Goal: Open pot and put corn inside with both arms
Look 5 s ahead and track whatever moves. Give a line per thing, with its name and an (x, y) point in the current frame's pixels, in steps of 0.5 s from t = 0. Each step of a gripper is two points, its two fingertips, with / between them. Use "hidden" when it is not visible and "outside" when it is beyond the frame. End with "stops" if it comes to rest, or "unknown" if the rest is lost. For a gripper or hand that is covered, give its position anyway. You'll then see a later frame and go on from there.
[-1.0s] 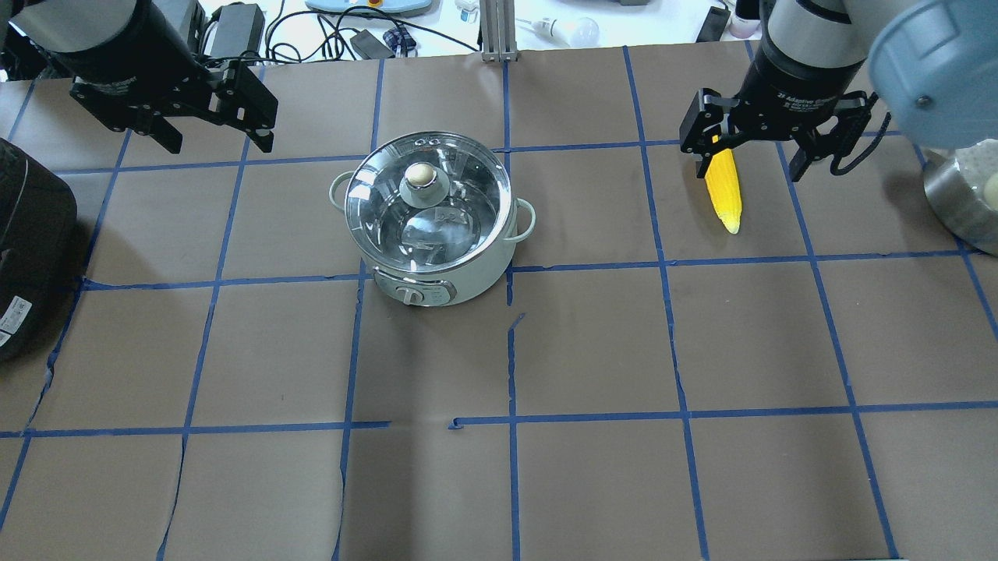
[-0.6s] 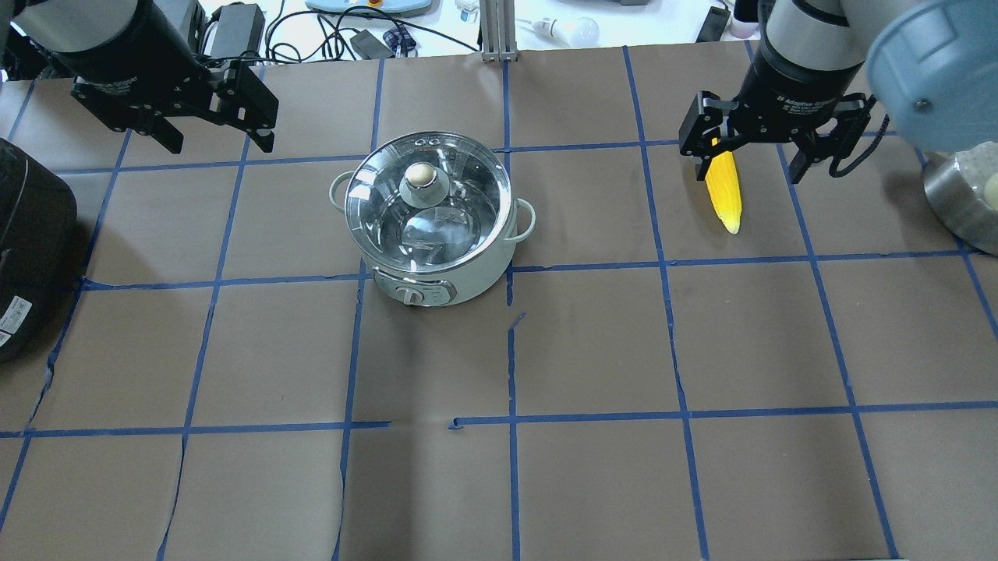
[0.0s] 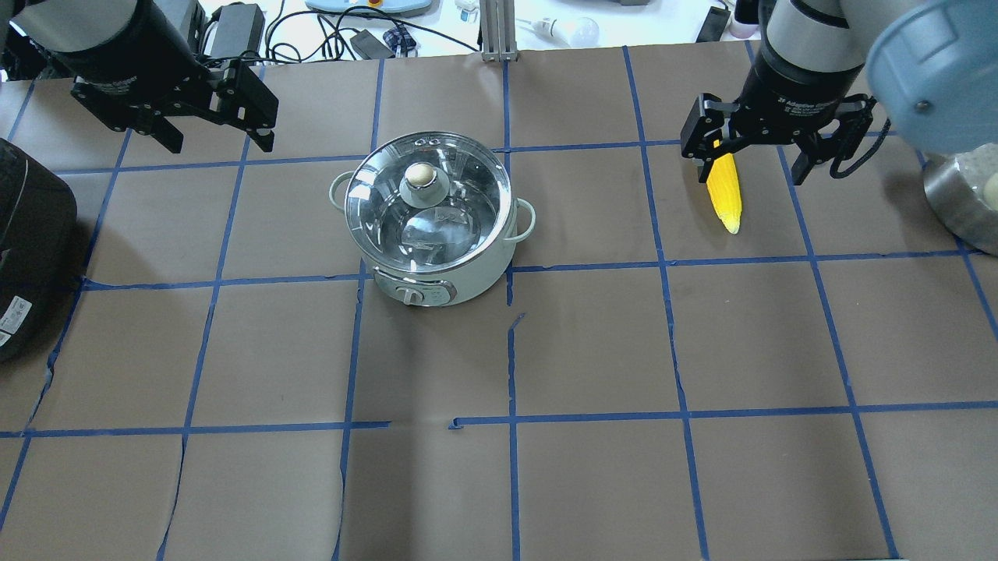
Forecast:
glass pot lid: (427, 201) (427, 201) (427, 201) (427, 201) (427, 201) (427, 201) (427, 201) (427, 201) (429, 197) (430, 192) (349, 164)
yellow corn cob: (720, 184) (720, 184) (720, 184) (720, 184) (720, 184) (720, 184) (720, 184) (720, 184) (720, 182) (719, 179) (719, 148)
robot's left gripper: (185, 147)/(268, 145) (185, 146)/(268, 144) (185, 146)/(268, 144) (186, 145)/(269, 142) (226, 131)/(306, 123) (336, 137)/(407, 125) (382, 162)/(445, 153) (394, 171)/(452, 164) (405, 180)/(446, 174) (410, 174)/(443, 169) (325, 140)/(361, 134)
robot's right gripper: (704, 176)/(790, 179) (705, 177)/(791, 179) (705, 177)/(791, 179) (708, 165)/(793, 168) (727, 156)/(808, 161) (728, 147)/(798, 148) (713, 157)/(771, 156) (700, 173)/(754, 170) (694, 184)/(745, 180) (705, 185)/(729, 183) (703, 151)/(727, 150)

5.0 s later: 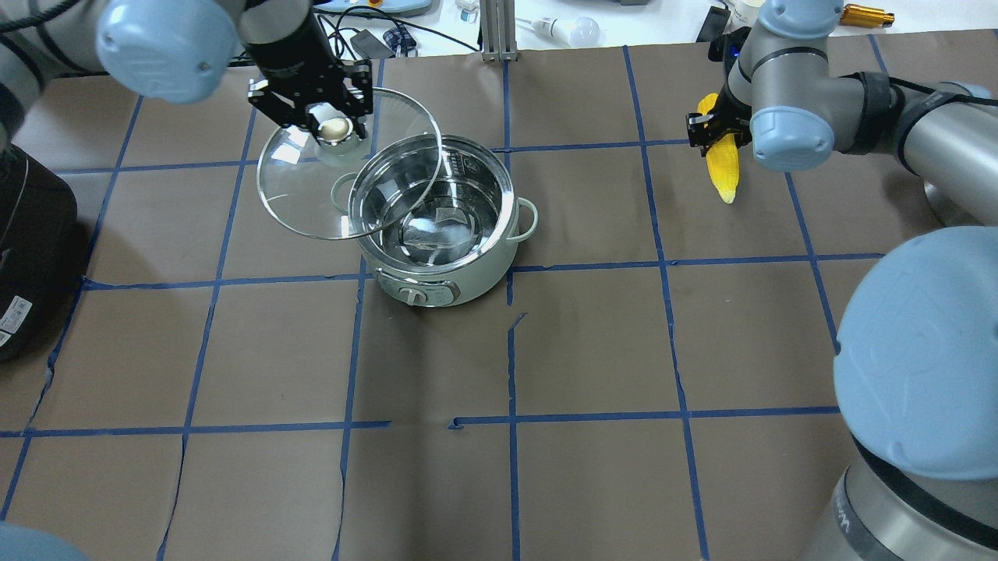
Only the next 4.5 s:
glass pot lid: (349, 164) (213, 178) (174, 214) (196, 240) (200, 252) (199, 257) (203, 263) (207, 269) stops
yellow corn cob: (719, 148) (617, 123) (475, 149) (434, 184) (435, 212) stops
robot's left gripper: (325, 140)/(361, 134) (181, 151)/(217, 147) (149, 191)/(181, 190) (179, 224)/(208, 223) (184, 232)/(212, 232) (180, 237)/(208, 236) (186, 246)/(213, 245) (183, 250)/(218, 248) (153, 216)/(208, 215) (144, 156)/(216, 150)
robot's right gripper: (703, 151)/(727, 150) (605, 114)/(631, 114) (469, 136)/(491, 135) (423, 182)/(445, 180) (413, 193)/(452, 189) (418, 174)/(477, 166) (516, 125)/(582, 124) (627, 134)/(703, 134) (714, 163)/(799, 159) (724, 167)/(811, 165)

